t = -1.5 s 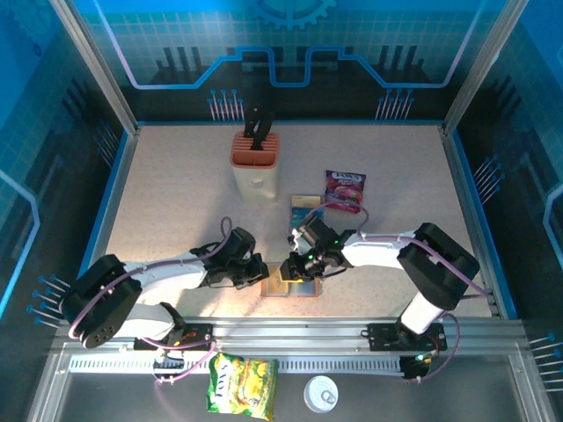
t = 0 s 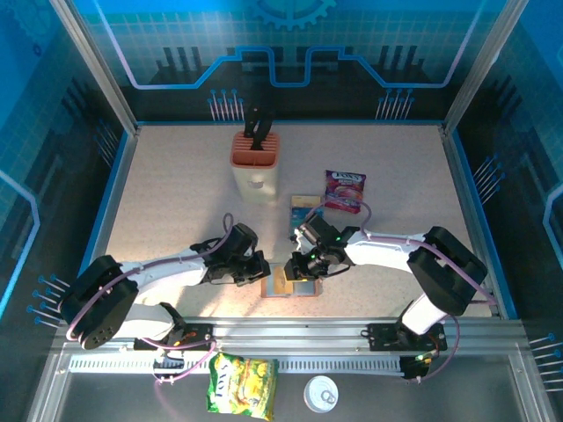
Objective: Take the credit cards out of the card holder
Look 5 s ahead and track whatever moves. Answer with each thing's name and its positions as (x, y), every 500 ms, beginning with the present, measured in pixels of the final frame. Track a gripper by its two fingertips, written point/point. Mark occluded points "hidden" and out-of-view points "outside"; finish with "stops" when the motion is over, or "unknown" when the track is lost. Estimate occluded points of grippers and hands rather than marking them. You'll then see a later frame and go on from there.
yellow credit card: (282, 280) (282, 280) (282, 280) (282, 280) (281, 280) (287, 276) (294, 277) (300, 261) (306, 241) (306, 221) (303, 203)
robot's right gripper: (288, 279)/(293, 279) (289, 278)/(294, 278) (291, 279)/(296, 279) (289, 280)/(294, 280) (288, 281)/(291, 281) (293, 279)/(293, 279) (303, 277)/(303, 277) (306, 279)/(306, 279) (313, 248)/(313, 248) (310, 219)/(310, 219) (308, 200)/(308, 200)

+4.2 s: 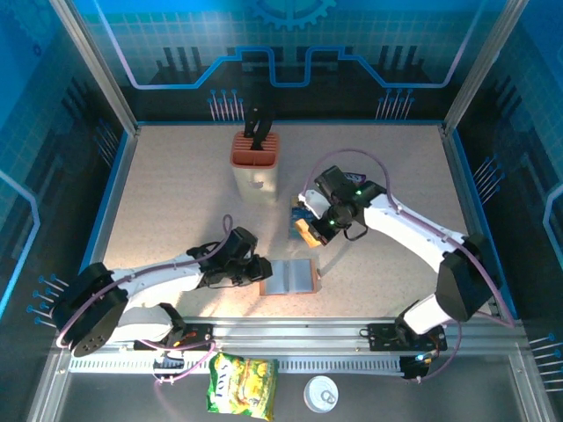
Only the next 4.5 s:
yellow credit card: (308, 233) (304, 212) (305, 202) stops
robot's left gripper: (263, 275)/(270, 273) (259, 271)/(267, 269) (257, 268)/(265, 266) (255, 267)/(263, 264) (254, 266)/(262, 263) (227, 253)/(254, 244) (196, 235)/(225, 227) (176, 214)/(207, 211) (176, 200)/(207, 197) (181, 200)/(211, 198)
robot's right gripper: (314, 234)/(314, 234) (309, 211)/(309, 211) (310, 199)/(310, 199) (312, 196)/(312, 196) (314, 197)/(315, 193) (329, 207)/(341, 188) (346, 228)/(370, 210) (356, 207)/(384, 198) (361, 202)/(390, 196) (360, 200)/(390, 195)

